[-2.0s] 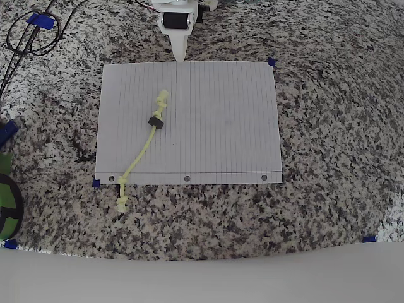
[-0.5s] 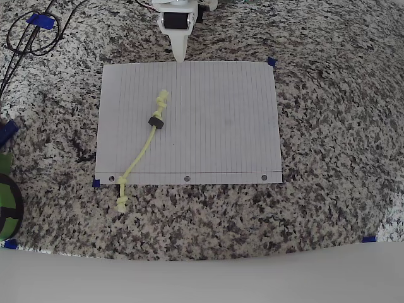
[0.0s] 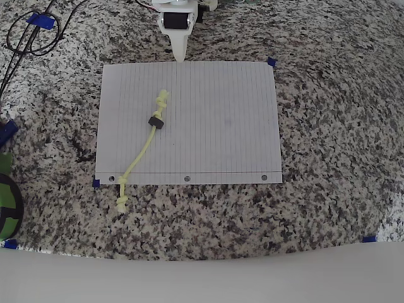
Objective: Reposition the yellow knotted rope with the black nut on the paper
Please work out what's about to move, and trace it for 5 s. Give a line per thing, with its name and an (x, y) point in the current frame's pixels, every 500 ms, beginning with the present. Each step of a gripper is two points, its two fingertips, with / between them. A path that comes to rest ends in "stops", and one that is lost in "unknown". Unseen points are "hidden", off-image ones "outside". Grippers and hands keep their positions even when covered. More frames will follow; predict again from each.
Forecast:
white gripper with green tape: (180, 61)/(181, 62) (174, 61)/(175, 62) (163, 69)/(166, 70) (149, 80)/(159, 82) (147, 96)/(165, 100) (153, 104)/(170, 107) (155, 104)/(163, 106) (155, 101)/(167, 104) (160, 98)/(187, 105) (155, 109)/(178, 117) (155, 110)/(174, 117)

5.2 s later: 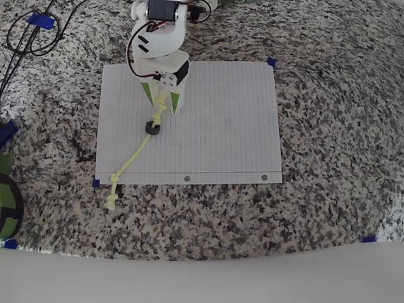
yellow knotted rope with black nut: (138, 150) (138, 150) (136, 147) (137, 145) (139, 141) (140, 136) (141, 131) (142, 130) (142, 128) (133, 123) (154, 97)
white gripper with green tape: (155, 107)/(174, 115) (154, 110)/(168, 116) (154, 110)/(161, 115) (154, 108)/(172, 116) (155, 103)/(174, 111) (156, 97)/(172, 104) (157, 92)/(170, 97) (159, 88)/(175, 94) (160, 86)/(170, 91) (154, 84)/(161, 87) (165, 68)/(169, 70)

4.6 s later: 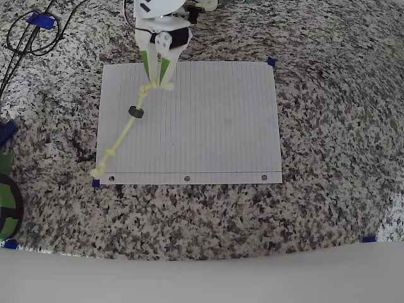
yellow knotted rope with black nut: (131, 122) (159, 90) (133, 83) (106, 76) (121, 78) (156, 85) (174, 88) (183, 98) (184, 103) stops
white gripper with green tape: (153, 84)/(159, 86) (168, 64)/(172, 66) (133, 61)/(136, 63) (97, 58)/(100, 59) (129, 66)/(133, 68) (189, 76)/(194, 78) (213, 74)/(221, 75) (222, 71)/(241, 71) (211, 72)/(234, 74) (168, 81)/(172, 87) (139, 93)/(146, 103)

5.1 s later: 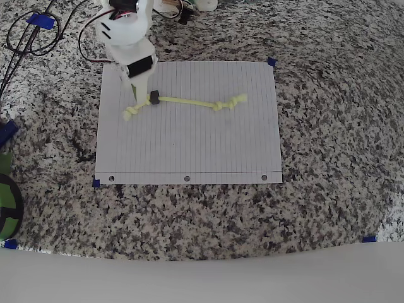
yellow knotted rope with black nut: (184, 103) (184, 103) (184, 103) (181, 102) (179, 100) (136, 96) (66, 91) (55, 89) (105, 82) (127, 73) (97, 73)
white gripper with green tape: (133, 96)/(140, 107) (124, 105)/(134, 119) (126, 108)/(139, 121) (126, 109)/(134, 117) (126, 108)/(132, 115) (92, 97)/(96, 102) (36, 78)/(36, 82) (34, 73)/(37, 76) (89, 69)/(102, 69) (115, 64)/(133, 59) (82, 64)/(98, 62)

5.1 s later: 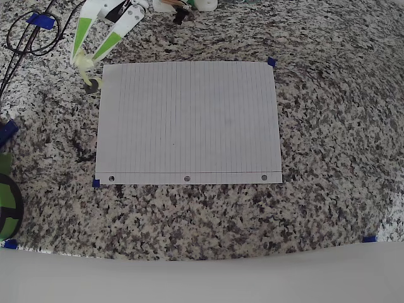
yellow knotted rope with black nut: (88, 73) (144, 80) (171, 86) (177, 89) (184, 91) stops
white gripper with green tape: (71, 64)/(86, 64) (145, 74)/(163, 71) (203, 82)/(212, 74) (212, 81)/(227, 73) (222, 79)/(241, 72) (215, 81)/(229, 78) (197, 78)/(201, 79) (189, 70)/(190, 71) (188, 62)/(189, 62) (186, 60)/(187, 61) (183, 60)/(184, 61)

